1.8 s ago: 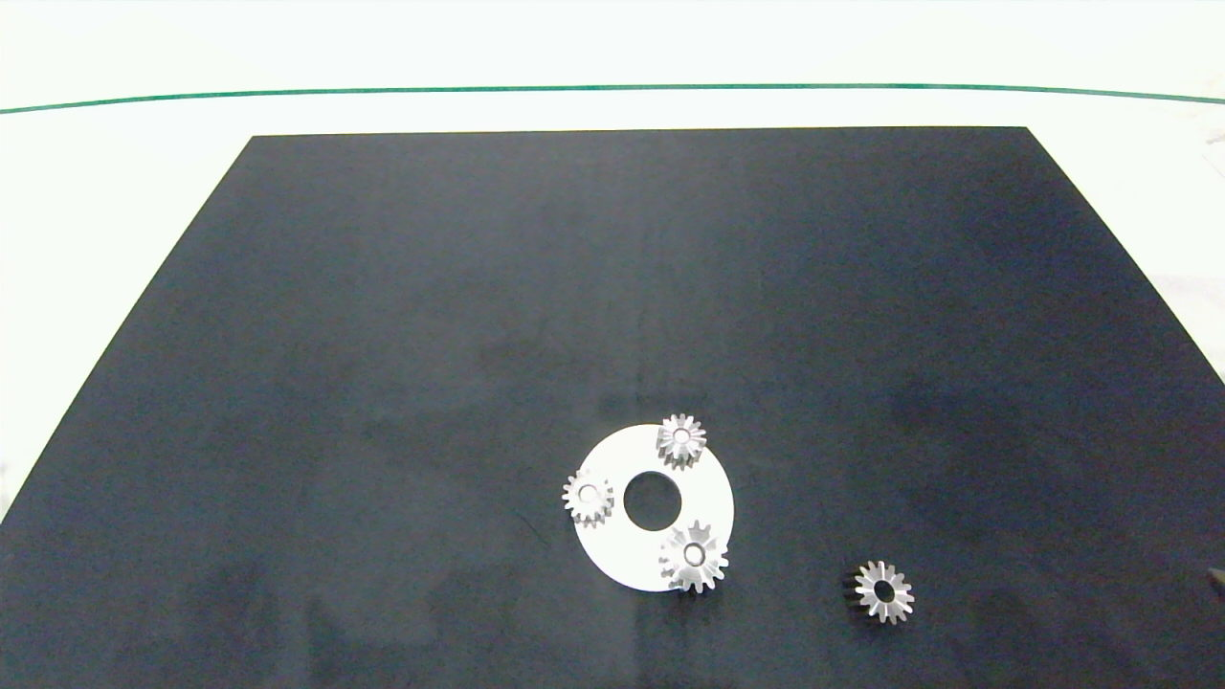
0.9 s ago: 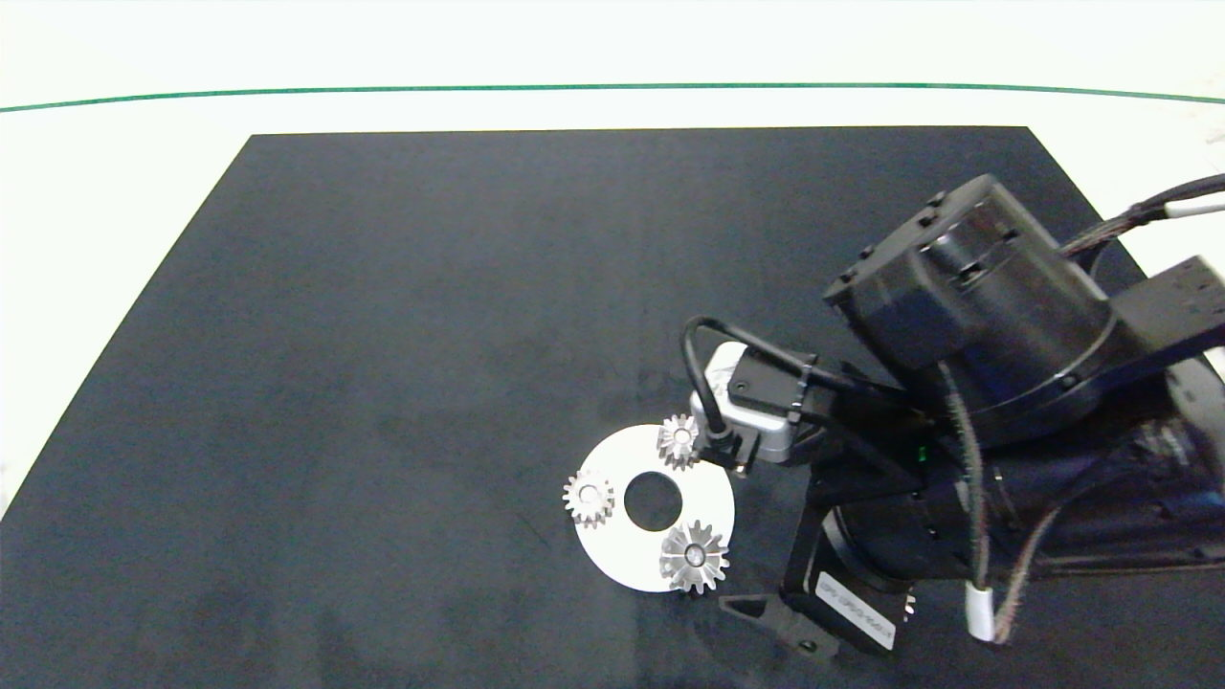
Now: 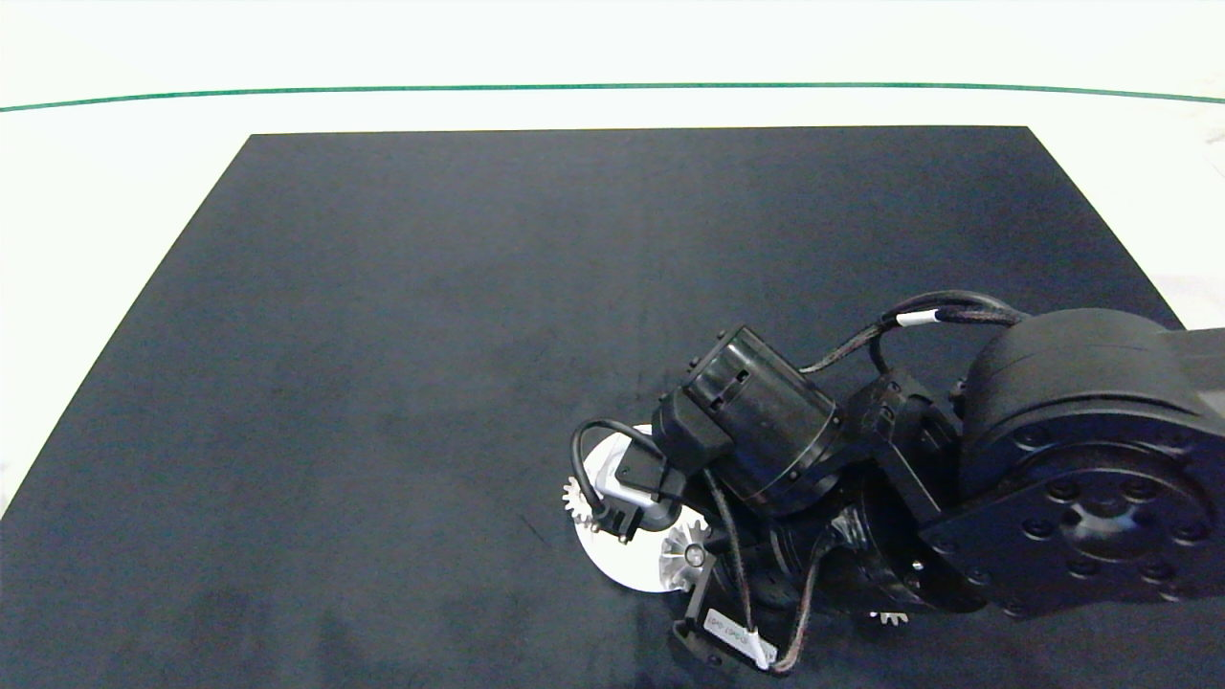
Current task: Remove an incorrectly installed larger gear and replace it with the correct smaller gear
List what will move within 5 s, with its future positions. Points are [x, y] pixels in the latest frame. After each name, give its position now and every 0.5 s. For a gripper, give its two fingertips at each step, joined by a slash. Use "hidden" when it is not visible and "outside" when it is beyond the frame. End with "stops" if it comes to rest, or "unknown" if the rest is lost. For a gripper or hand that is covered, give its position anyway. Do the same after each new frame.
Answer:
larger silver gear: [693, 557] [693, 557] [693, 557] [699, 555] [705, 553] [712, 551] [763, 504] [802, 487] [836, 483] stops
robot's right gripper: [678, 614]/[720, 503] [668, 588]/[704, 503] [674, 583]/[702, 517] [678, 578]/[698, 530] [688, 579]/[705, 538] [696, 564]/[715, 521] [743, 507]/[766, 472] [807, 497]/[831, 469] [799, 510]/[868, 435] [852, 596]/[912, 490] [844, 611]/[901, 515]

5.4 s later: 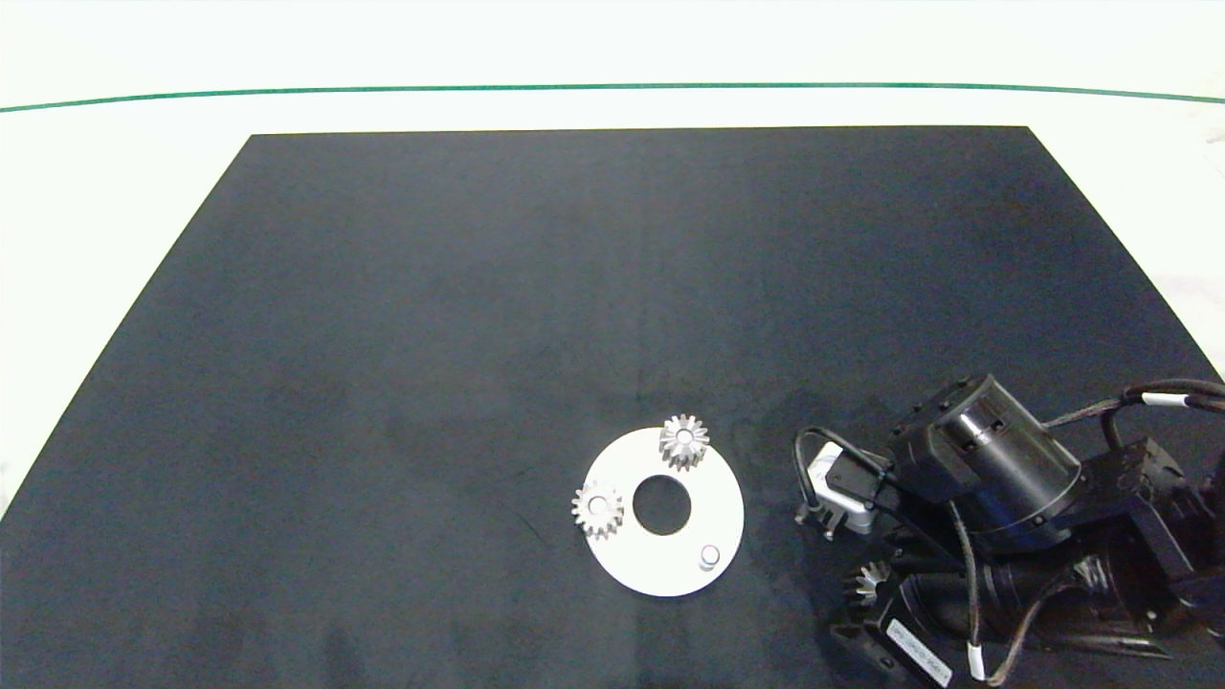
smaller silver gear: [884, 591] [884, 591] [884, 591] [882, 589] [857, 573] [803, 541] [752, 529] [727, 548] [723, 550] stops
robot's right gripper: [836, 617]/[884, 536] [846, 615]/[885, 548] [860, 609]/[888, 558] [866, 606]/[885, 572] [848, 589]/[866, 555] [800, 557]/[817, 518] [735, 549]/[750, 507] [713, 566]/[728, 525] stops

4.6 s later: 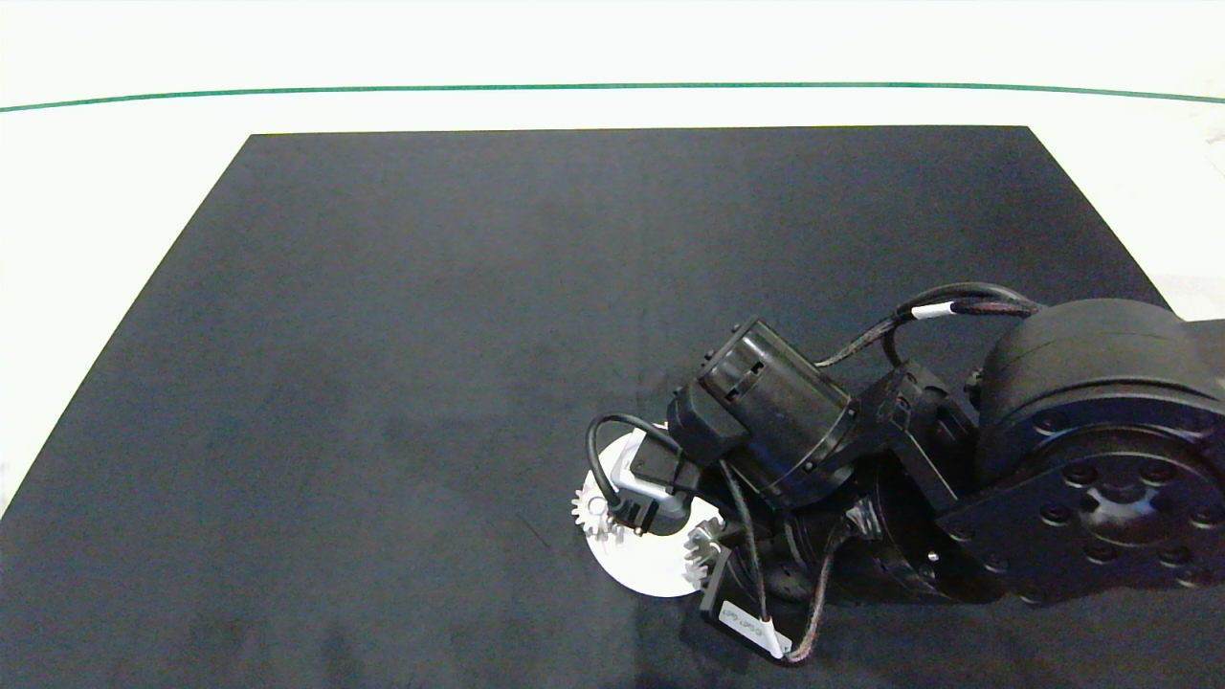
robot's right gripper: [706, 569]/[721, 530] [706, 570]/[721, 531] [704, 573]/[718, 533] [701, 573]/[716, 534] [704, 574]/[718, 534] [707, 575]/[722, 535] [704, 575]/[719, 535] [705, 575]/[719, 535] [702, 575]/[717, 535] [698, 573]/[712, 534] [695, 599]/[723, 523]

